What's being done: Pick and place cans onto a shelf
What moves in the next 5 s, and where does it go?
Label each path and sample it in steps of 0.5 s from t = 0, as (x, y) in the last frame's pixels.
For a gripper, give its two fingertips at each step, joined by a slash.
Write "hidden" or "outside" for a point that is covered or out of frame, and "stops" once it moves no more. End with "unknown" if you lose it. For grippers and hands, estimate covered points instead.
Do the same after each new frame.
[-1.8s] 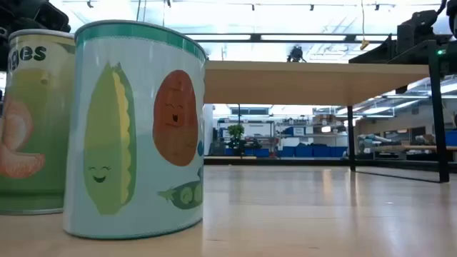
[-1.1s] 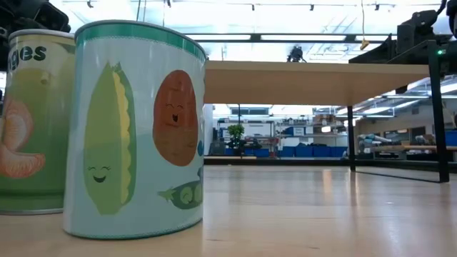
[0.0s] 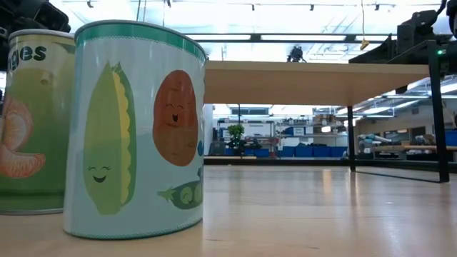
robot's left gripper: (111, 59)/(94, 48) (116, 14)/outside (116, 13)/outside (118, 19)/outside (112, 25)/(93, 5) (121, 27)/outside (112, 5)/outside outside outside outside outside
robot's right gripper: (347, 64)/(352, 78) (348, 56)/(353, 70) (349, 46)/(353, 64) (354, 24)/(351, 46) (342, 20)/(338, 43) (321, 10)/(315, 34) (310, 10)/(303, 30) (314, 5)/(306, 19) stops

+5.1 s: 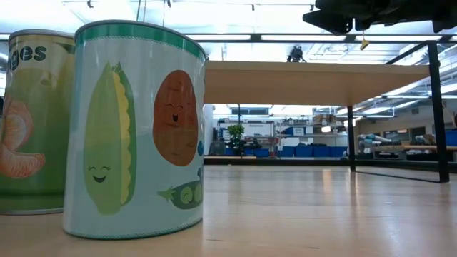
green oranges can: (51, 122) (51, 122) (51, 122) (54, 124) (72, 128) (105, 65) (160, 20) (186, 25) (184, 44) (184, 51) (187, 52)
robot's left gripper: outside (39, 64)/outside (59, 90)/outside (93, 114)/(53, 104) (106, 116)/(88, 108) (123, 80)/(117, 55) outside (183, 34)/(196, 22) (175, 67)/(189, 59) stops

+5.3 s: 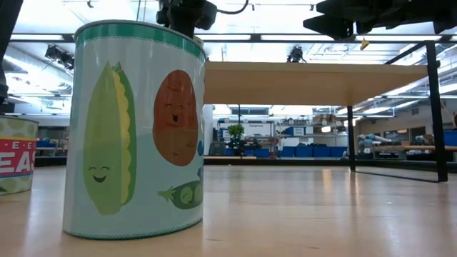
robot's left gripper: (177, 66)/(189, 51) (176, 66)/(190, 52) (175, 67)/(188, 53) (165, 66)/(177, 50) (149, 49)/(162, 29) (118, 4)/outside outside outside outside outside outside
robot's right gripper: (315, 10)/(303, 24) (315, 9)/(303, 24) (315, 9)/(303, 24) (315, 6)/(303, 22) (315, 8)/(303, 23) (316, 16)/(303, 30) (318, 23)/(302, 34) (321, 29)/(304, 37) (318, 24)/(302, 33) stops

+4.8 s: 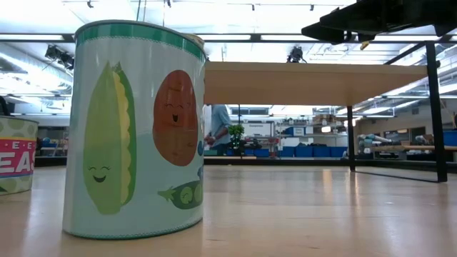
white cartoon vegetable can: (136, 130) (136, 130) (136, 130) (136, 130) (136, 130) (136, 130) (136, 130) (153, 130) (181, 129) stops
blue peas can: hidden hidden hidden hidden (18, 116) (34, 119) (49, 122) (54, 122) (58, 121) stops
robot's left gripper: outside outside outside outside outside (78, 83)/(44, 52) (97, 87)/(78, 62) (127, 89)/(129, 71) (132, 88)/(135, 59) (142, 89)/(144, 66) (151, 89)/(160, 65)

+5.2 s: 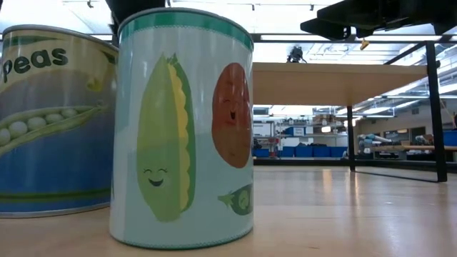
blue peas can: (58, 121) (56, 122) (54, 122) (52, 123) (52, 122) (74, 100) (130, 44) (177, 8) (187, 12) (169, 26) (168, 31)
robot's left gripper: (159, 90)/(165, 70) (159, 94)/(154, 64) (128, 90)/(62, 59) (110, 85)/(19, 61) (91, 133)/outside (106, 134)/(41, 143) (139, 86)/(104, 68) (182, 23)/outside (187, 11)/outside (163, 57)/(160, 44) (160, 60)/(156, 43)
robot's right gripper: (316, 17)/(300, 27) (316, 17)/(300, 27) (316, 17)/(300, 27) (313, 9)/(300, 24) (313, 6)/(300, 27) (313, 9)/(300, 28) (318, 14)/(304, 32) (324, 21)/(307, 39) (324, 16)/(307, 37) (323, 7)/(306, 30) (323, 7)/(306, 30)

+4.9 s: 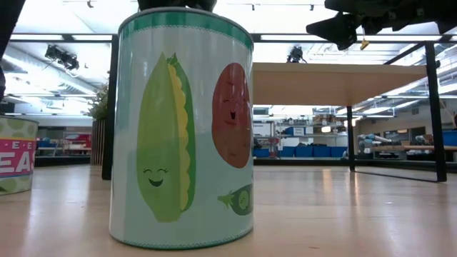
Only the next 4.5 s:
robot's left gripper: (160, 61)/(158, 45) (160, 55)/(153, 37) (177, 42)/(173, 24) (186, 28)/(172, 20) outside outside outside outside outside outside
robot's right gripper: (323, 7)/(306, 30) (323, 2)/(305, 26) (322, 2)/(305, 26) (322, 0)/(305, 26) outside/(305, 24) outside/(305, 19) outside outside outside outside

